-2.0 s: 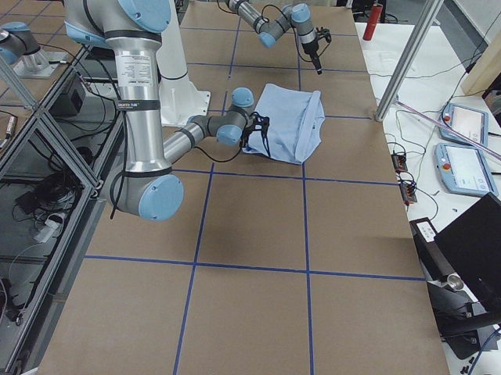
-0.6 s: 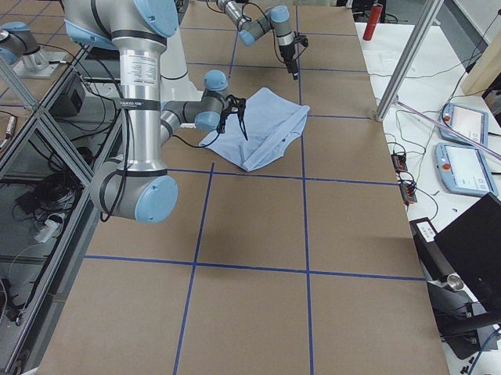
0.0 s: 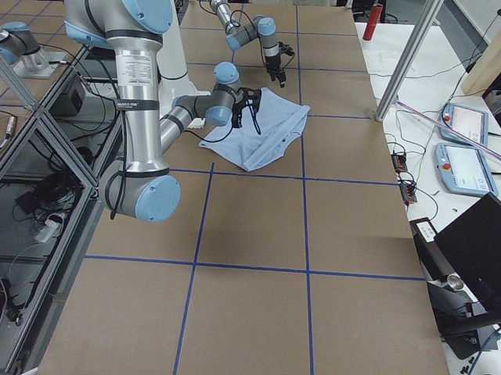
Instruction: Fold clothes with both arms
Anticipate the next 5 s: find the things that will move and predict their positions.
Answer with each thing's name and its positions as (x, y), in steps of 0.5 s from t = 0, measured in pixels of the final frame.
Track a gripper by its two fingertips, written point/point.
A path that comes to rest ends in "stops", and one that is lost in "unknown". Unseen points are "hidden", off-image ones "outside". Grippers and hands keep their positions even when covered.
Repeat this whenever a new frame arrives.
light blue shirt: (258, 130) (258, 130) (258, 130) (258, 130) (258, 130) (258, 130) (258, 130) (267, 125) (278, 122) (288, 120) (290, 120)
robot's left gripper: (273, 82)/(281, 88) (267, 85)/(275, 92) (264, 86)/(272, 93) (260, 86)/(266, 93) (258, 87)/(264, 94) (260, 90)/(263, 94) (262, 92)/(262, 92) (281, 85)/(281, 85) (306, 87)/(306, 87) (323, 93)/(323, 93) (333, 96)/(333, 96)

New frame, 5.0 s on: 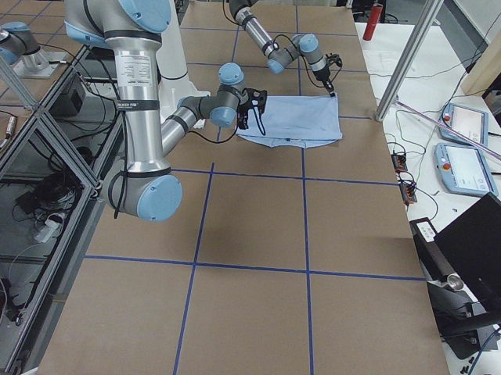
robot's left gripper: (333, 96)/(333, 96) (337, 91)/(339, 94) (333, 78)/(337, 86) (320, 66)/(323, 73) (315, 63)/(318, 70) (315, 63)/(318, 70) stops
robot's right gripper: (251, 109)/(247, 128) (253, 111)/(250, 129) (258, 110)/(255, 126) (254, 108)/(257, 120) (243, 114)/(247, 124) (239, 120)/(243, 126) stops

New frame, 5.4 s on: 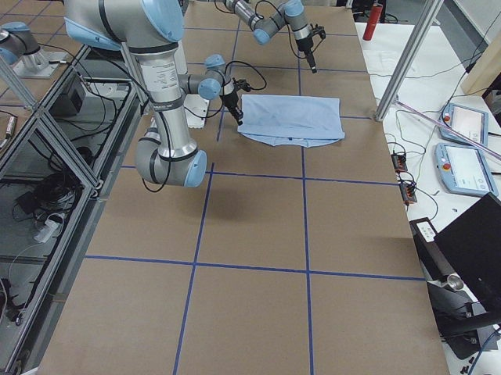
light blue shirt: (290, 120) (288, 122) (285, 124) (283, 125) stops
robot's right gripper: (241, 124)/(241, 125) (246, 127)/(246, 127) (239, 137)/(239, 137) (234, 139)/(234, 140) (248, 125)/(249, 133) (261, 119)/(264, 130) (259, 125)/(262, 135) (256, 130)/(260, 141) (258, 137)/(261, 144) (259, 139)/(260, 142) (260, 140)/(260, 140)

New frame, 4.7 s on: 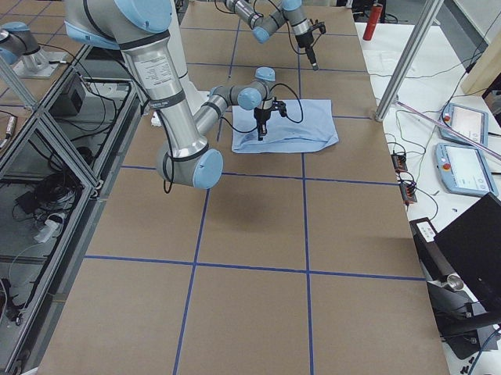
robot's right gripper: (260, 140)/(260, 140) (261, 140)/(261, 140) (265, 147)/(265, 147) (265, 152)/(266, 152) (282, 136)/(284, 146) (302, 131)/(305, 143) (307, 133)/(309, 143) (305, 134)/(308, 143) (301, 137)/(304, 146) (299, 140)/(302, 148) (301, 141)/(304, 149)

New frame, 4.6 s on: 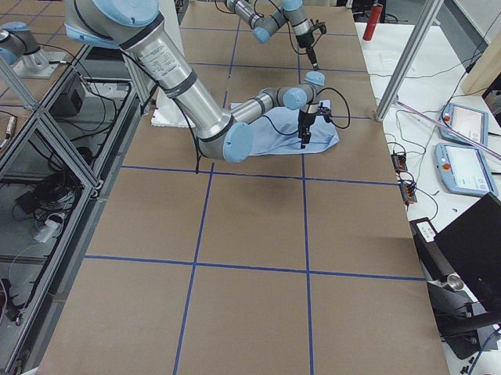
robot's left gripper: (315, 65)/(316, 71) (315, 65)/(316, 71) (315, 65)/(316, 71) (315, 65)/(317, 71) (297, 75)/(301, 78) (267, 87)/(274, 91) (245, 94)/(254, 100) (233, 99)/(241, 105) (231, 100)/(239, 107) (229, 101)/(237, 108) (228, 103)/(234, 109)
robot's right gripper: (299, 140)/(302, 148) (301, 142)/(305, 150) (307, 151)/(311, 159) (314, 140)/(319, 149) (303, 120)/(309, 134) (287, 116)/(290, 132) stops

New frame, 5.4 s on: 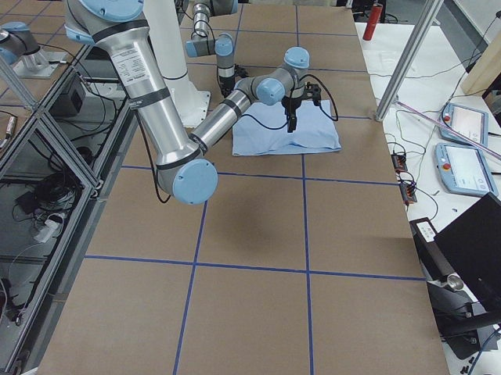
light blue shirt: (283, 128) (283, 128) (282, 127) (280, 126) (277, 123) stops
robot's left gripper: (228, 105)/(233, 110) (230, 107)/(231, 109) (232, 107)/(232, 107) (231, 99)/(231, 100) (229, 93)/(229, 93) stops
robot's right gripper: (287, 115)/(290, 132) (287, 116)/(290, 132) (287, 117)/(290, 133) (286, 115)/(287, 132) (277, 110)/(274, 126) (256, 114)/(247, 126) (240, 122)/(228, 132) (237, 124)/(225, 133) stops

